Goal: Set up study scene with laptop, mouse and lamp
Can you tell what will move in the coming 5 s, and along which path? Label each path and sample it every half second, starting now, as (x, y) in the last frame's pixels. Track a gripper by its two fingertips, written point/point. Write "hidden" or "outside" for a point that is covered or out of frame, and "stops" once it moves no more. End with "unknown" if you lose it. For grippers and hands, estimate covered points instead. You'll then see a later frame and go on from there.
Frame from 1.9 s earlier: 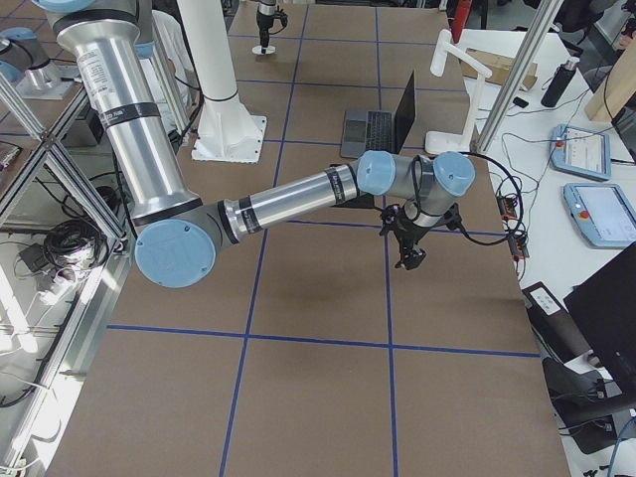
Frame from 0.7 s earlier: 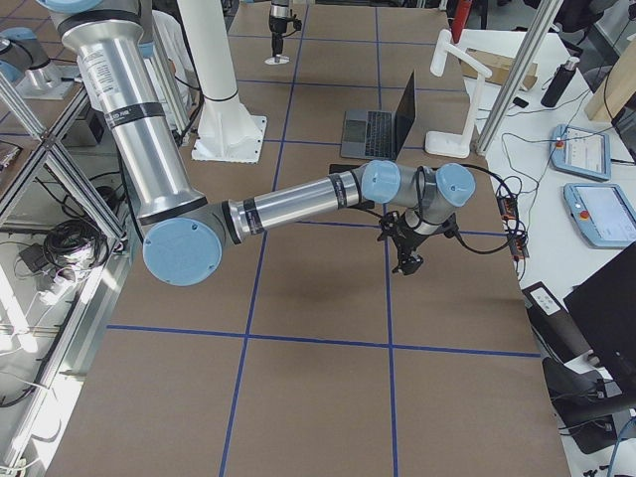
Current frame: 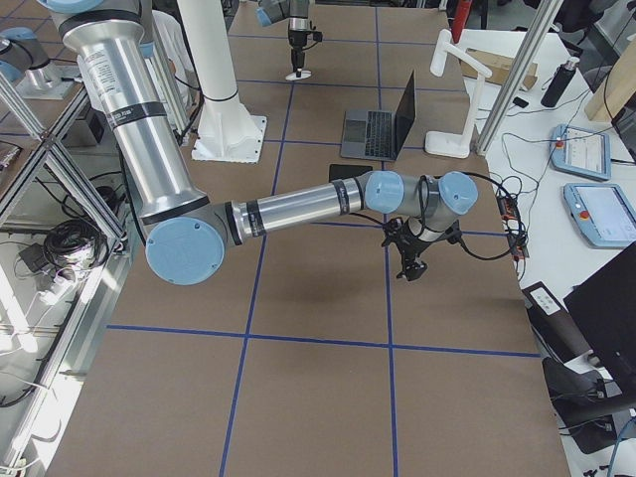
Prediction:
white computer mouse: (298, 76) (311, 94) (324, 113) (336, 136) hidden hidden hidden hidden hidden hidden hidden
robot's left gripper: (295, 78)/(298, 80) (308, 94)/(311, 97) (322, 114)/(324, 119) (333, 133)/(334, 140) (343, 155)/(344, 164) (349, 169)/(349, 180) (349, 174)/(348, 185) (347, 175)/(347, 186) (347, 176)/(347, 187) (347, 175)/(347, 188) (347, 169)/(347, 185)

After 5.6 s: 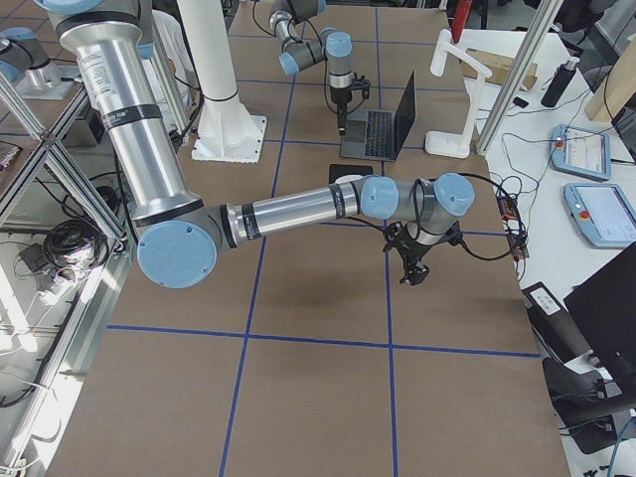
robot's left gripper: (343, 124)/(342, 136) (353, 79)/(348, 89) (357, 34)/(351, 42) (356, 12)/(350, 19) (352, 11)/(348, 17) (352, 8)/(347, 15) (352, 5)/(348, 12) (351, 2)/(348, 9) outside/(348, 7) stops
robot's right gripper: (386, 252)/(402, 280) (384, 263)/(400, 292) (385, 265)/(399, 295) (381, 278)/(396, 309) (374, 285)/(390, 317) (361, 294)/(376, 327) (362, 293)/(368, 328) (355, 298)/(356, 333) (356, 299)/(358, 332) (353, 299)/(354, 332) (357, 294)/(356, 327)

